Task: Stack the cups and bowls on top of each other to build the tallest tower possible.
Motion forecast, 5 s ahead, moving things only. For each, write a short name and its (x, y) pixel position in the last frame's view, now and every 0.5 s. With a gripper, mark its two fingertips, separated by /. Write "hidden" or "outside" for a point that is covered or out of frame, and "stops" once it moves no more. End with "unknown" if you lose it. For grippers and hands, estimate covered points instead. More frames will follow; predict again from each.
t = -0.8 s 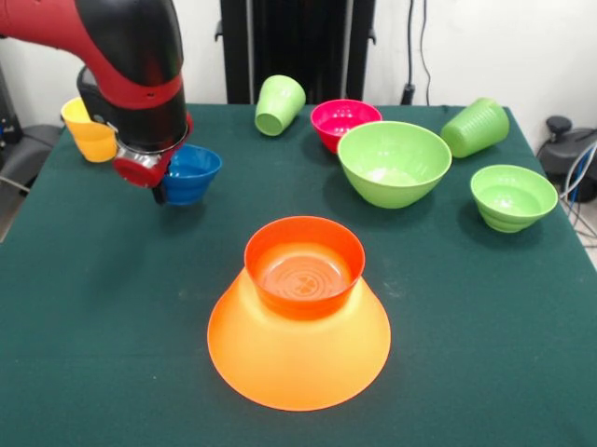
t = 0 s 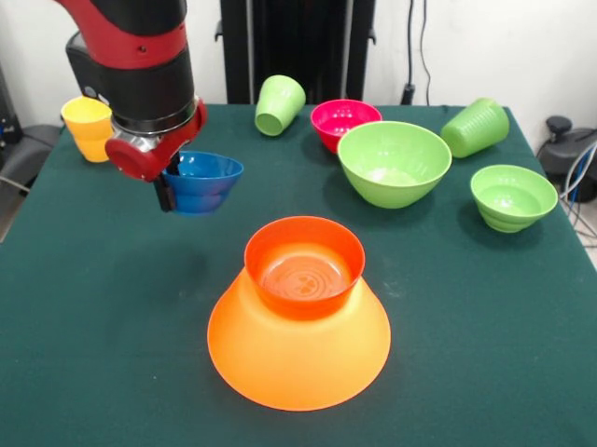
blue bowl: (201, 183) (214, 197) (224, 223) (192, 207) (173, 164) (182, 124) (197, 130) (201, 153) (231, 156) (273, 139) (260, 156)
gripper: (178, 201)/(178, 201) (186, 217)/(186, 217) (189, 238)/(189, 238) (153, 219)/(153, 219) (111, 167)/(111, 167) (148, 127)/(148, 127) (168, 142)/(168, 142) (157, 170)/(157, 170) (202, 166)/(202, 166) (245, 154)/(245, 154) (221, 175)/(221, 175)

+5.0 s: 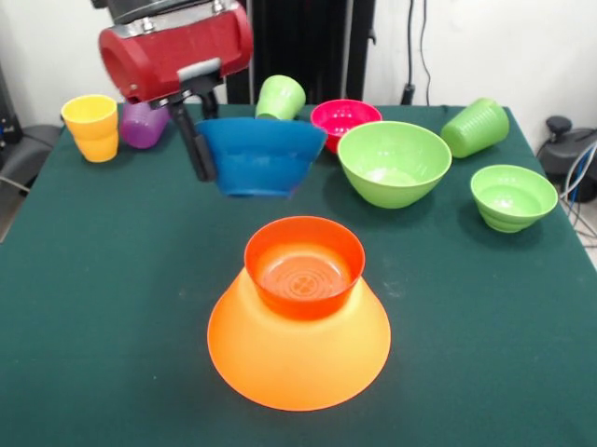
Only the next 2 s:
blue bowl: (260, 156) (242, 191) (291, 211) (314, 214) (297, 214)
gripper: (235, 165)/(235, 165) (202, 200)/(202, 200) (250, 223)/(250, 223) (296, 226)/(296, 226) (272, 226)/(272, 226)

